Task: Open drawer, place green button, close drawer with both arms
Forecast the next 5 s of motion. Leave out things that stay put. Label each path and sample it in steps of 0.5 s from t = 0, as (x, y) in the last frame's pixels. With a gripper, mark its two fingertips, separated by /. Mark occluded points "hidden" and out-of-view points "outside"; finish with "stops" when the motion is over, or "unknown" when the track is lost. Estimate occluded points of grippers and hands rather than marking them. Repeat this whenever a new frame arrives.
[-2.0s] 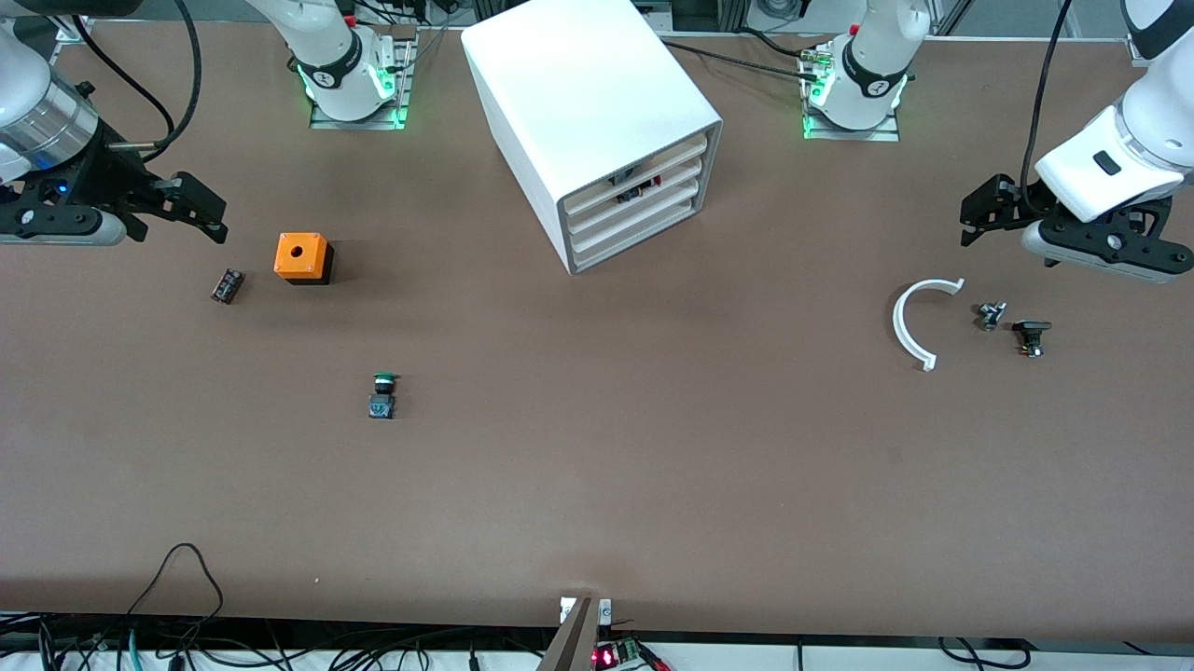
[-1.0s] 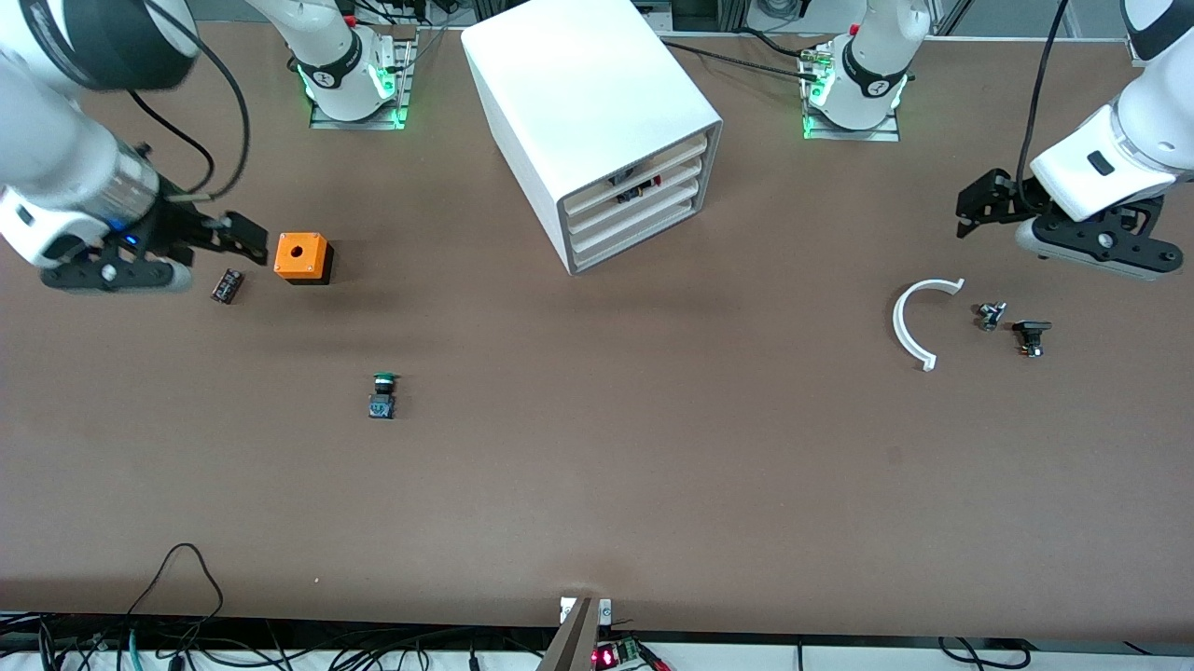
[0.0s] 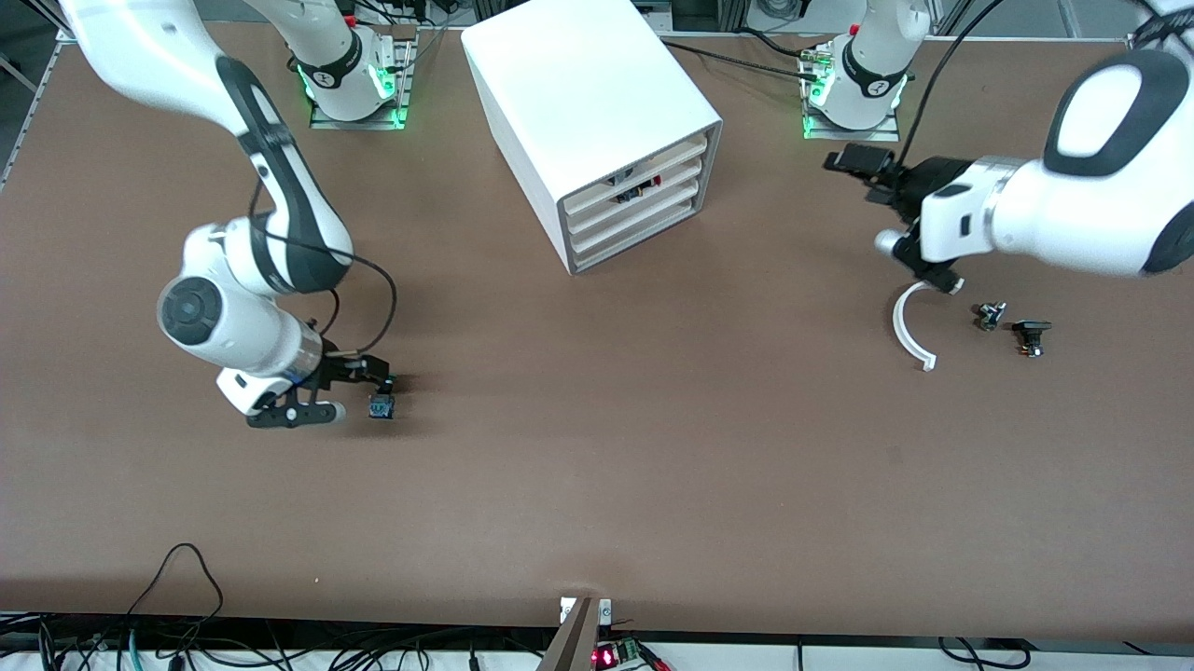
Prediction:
green push button: (382, 395) (382, 395) (382, 396) (382, 398) (380, 393) (390, 365) (399, 332) (456, 300) (556, 275) (635, 271) (669, 276)
white drawer: (601, 177) (601, 177) (601, 177) (601, 177) (601, 177) (601, 177) (605, 183) (632, 219) (651, 244) stops
robot's left gripper: (825, 162)/(863, 192) (768, 210)/(791, 244) (721, 229)/(732, 261) (684, 213)/(688, 244) (663, 208)/(662, 227) (652, 201)/(652, 208) (654, 209)/(655, 214) (688, 261)/(689, 266) (710, 281)/(712, 291) (742, 275)/(753, 305) (817, 266)/(847, 290)
robot's right gripper: (329, 385)/(381, 381) (357, 405)/(405, 400) (372, 409)/(395, 407) (370, 415)/(391, 413) (366, 408)/(389, 406) (376, 382)/(402, 380) (381, 347)/(409, 346) (439, 314)/(466, 320) (533, 284)/(555, 298) (610, 276)/(627, 292) (647, 279)/(660, 297)

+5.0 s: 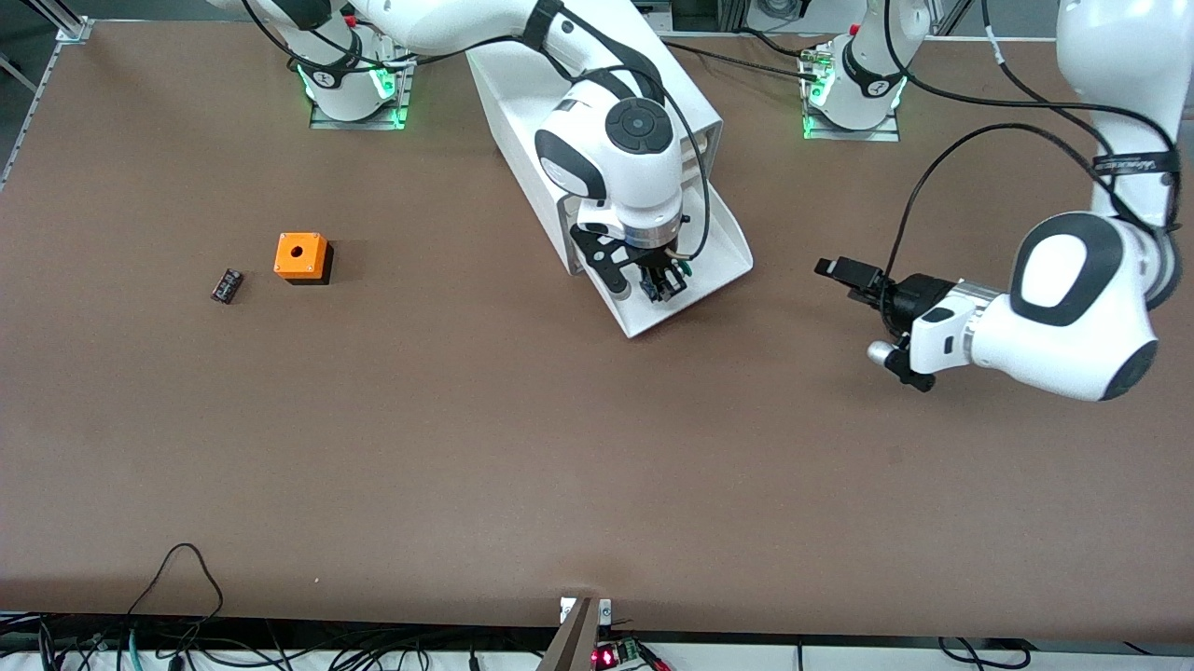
white drawer: (651, 244) (651, 244) (651, 244) (651, 244) (651, 244) (651, 244) (651, 244) (646, 238) (625, 211) (613, 195) (611, 191)
robot's left gripper: (819, 266)/(849, 289) (864, 264)/(916, 276) (918, 283)/(986, 294) (914, 319)/(982, 318) (795, 354)/(852, 335) (736, 364)/(786, 342) (691, 347)/(736, 327) (666, 317)/(711, 300) (637, 283)/(681, 267) (624, 260)/(668, 245) (623, 258)/(668, 243)
robot's right gripper: (648, 279)/(661, 297) (666, 278)/(676, 295) (656, 278)/(677, 316) (605, 313)/(636, 357) (526, 325)/(575, 358) (404, 345)/(462, 365) (298, 332)/(358, 343) (195, 279)/(263, 282) (152, 235)/(223, 236) (142, 225)/(214, 227) (132, 231)/(205, 233)

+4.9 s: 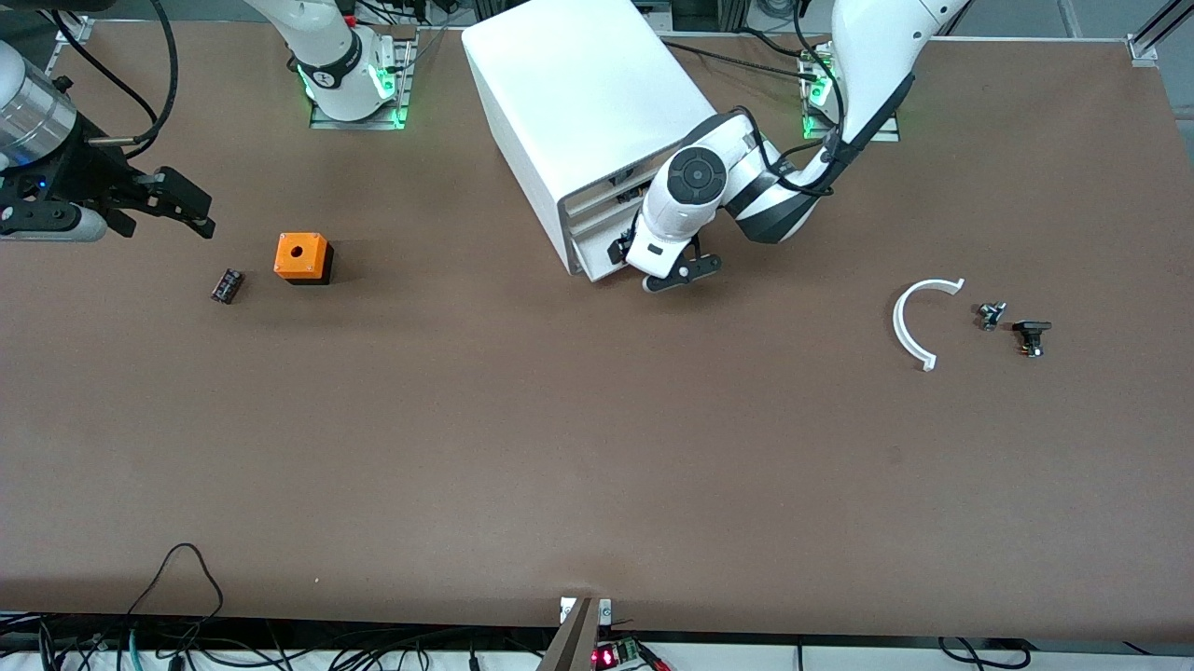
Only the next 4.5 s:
robot's left gripper: (623, 258)/(668, 243) (629, 262)/(672, 244) (620, 249)/(662, 231) (613, 240)/(656, 222) (606, 237)/(648, 218) (652, 275)/(701, 259) (749, 311)/(810, 313) (873, 303)/(946, 319) (967, 270)/(1047, 283) (974, 241)/(1052, 252)

